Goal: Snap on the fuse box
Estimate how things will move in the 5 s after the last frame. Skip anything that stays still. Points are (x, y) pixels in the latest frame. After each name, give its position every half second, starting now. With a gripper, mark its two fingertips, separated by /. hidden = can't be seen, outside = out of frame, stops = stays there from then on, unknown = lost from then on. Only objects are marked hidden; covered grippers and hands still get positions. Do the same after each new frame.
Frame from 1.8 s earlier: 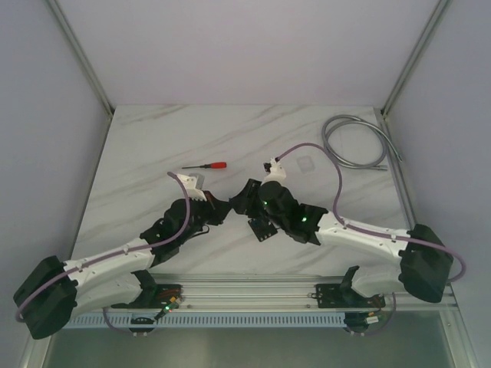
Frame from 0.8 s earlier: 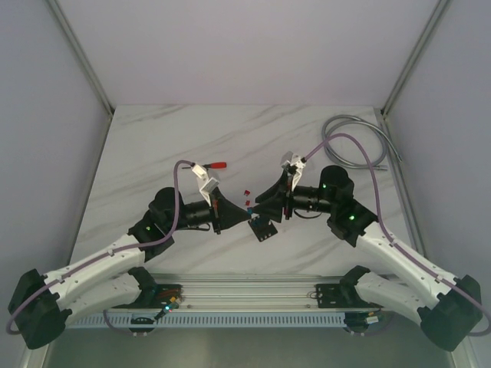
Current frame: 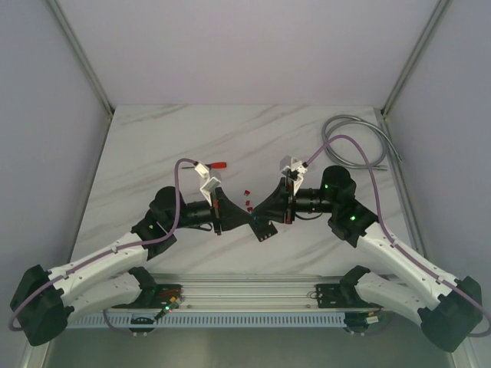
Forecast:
robot's left gripper: (255, 218)/(255, 218) (255, 218)/(255, 218) (256, 219)/(256, 219) (255, 215)/(256, 219) (230, 208)/(241, 212) (213, 210)/(230, 207) (211, 218)/(230, 211) stops
robot's right gripper: (253, 213)/(253, 212) (253, 214)/(253, 213) (254, 215)/(254, 214) (255, 214)/(255, 213) (264, 207)/(265, 206) (262, 212)/(263, 211) (261, 216)/(262, 215) (261, 216)/(262, 216) (261, 217)/(262, 216) (259, 220)/(263, 219) (257, 222)/(261, 220)

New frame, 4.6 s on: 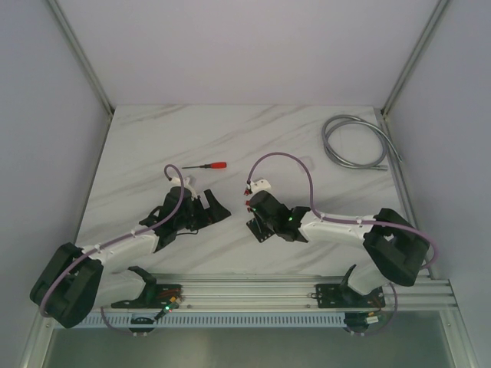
robot's left gripper: (211, 220)/(229, 213) (211, 220)/(229, 213) (211, 220)/(230, 213) (212, 220)/(230, 213) (221, 231)/(238, 224) (239, 233)/(252, 228) (247, 233)/(254, 230) stops

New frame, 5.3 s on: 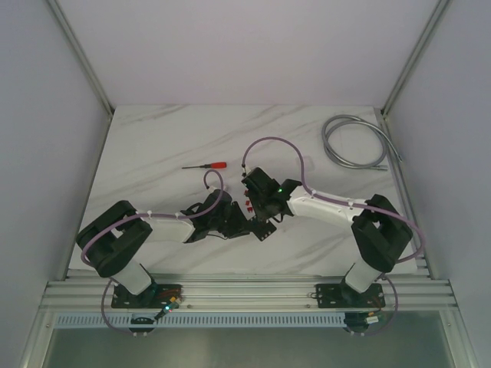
robot's left gripper: (249, 232)/(254, 229) (249, 232)/(254, 230) (248, 232)/(254, 229) (246, 232)/(252, 230) (236, 232)/(247, 227) (215, 228)/(232, 218) (211, 226)/(229, 215) stops
robot's right gripper: (258, 216)/(262, 215) (259, 218)/(259, 218) (261, 219)/(261, 219) (260, 218)/(260, 218) (256, 214)/(261, 212) (244, 199)/(255, 195) (241, 191)/(254, 187) (247, 193)/(259, 190) (248, 194)/(259, 190) (246, 193)/(252, 189) (247, 192)/(251, 189)

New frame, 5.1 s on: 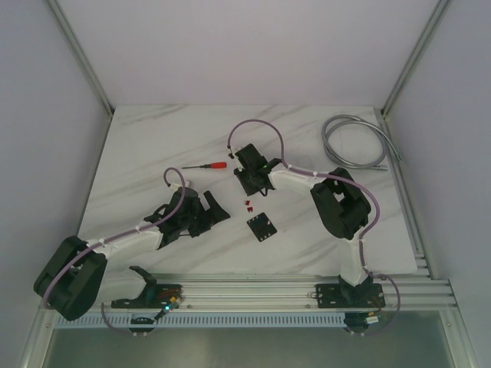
robot's left gripper: (210, 227)/(228, 216) (210, 227)/(228, 216) (210, 227)/(228, 216) (210, 226)/(228, 216) (212, 209)/(227, 203) (205, 215)/(224, 206) (205, 218)/(224, 208) stops
robot's right gripper: (247, 192)/(251, 189) (246, 192)/(251, 189) (247, 194)/(252, 191) (248, 194)/(252, 192) (245, 185)/(250, 184) (240, 197)/(250, 195) (244, 199)/(254, 195) (252, 197)/(263, 193) (245, 190)/(256, 188) (245, 193)/(254, 192) (247, 194)/(252, 193)

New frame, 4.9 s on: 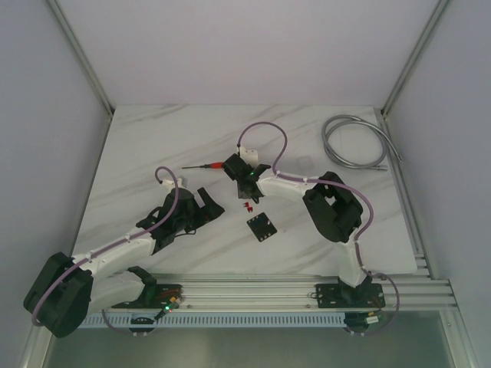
small red fuse: hidden hidden hidden hidden hidden hidden hidden (242, 195) (244, 198) (248, 202) (249, 205)
robot's left gripper: (203, 219)/(222, 209) (204, 219)/(222, 209) (211, 213)/(226, 206) (225, 202)/(236, 199) (233, 197)/(240, 195) (235, 195)/(237, 195) (236, 195)/(236, 195) (235, 195)/(235, 195) (246, 201)/(246, 201) (249, 207)/(249, 207) (252, 208)/(252, 208)
robot's right gripper: (246, 194)/(253, 193) (247, 194)/(252, 193) (246, 187)/(251, 187) (240, 186)/(245, 187) (235, 188)/(240, 188) (234, 190)/(239, 191) (234, 190)/(239, 191) (243, 185)/(253, 184) (251, 198)/(256, 189) (250, 207)/(252, 200) (251, 206)/(251, 205)

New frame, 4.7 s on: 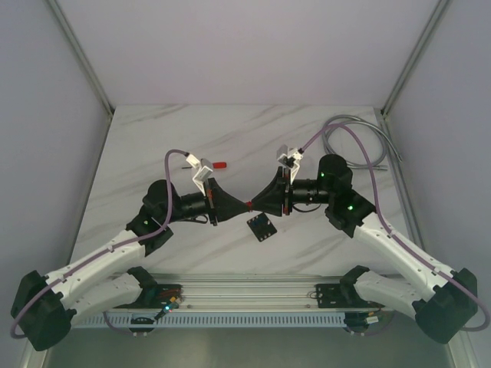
robot's left gripper: (250, 207)/(250, 207) (252, 208)/(252, 208) (233, 206)/(244, 210) (221, 215)/(239, 211) (215, 220)/(234, 213) (212, 222)/(230, 213) stops
robot's right gripper: (250, 207)/(251, 202) (251, 206)/(251, 205) (255, 213)/(256, 213) (261, 232)/(262, 231) (259, 234)/(260, 233) (257, 229)/(258, 228) stops

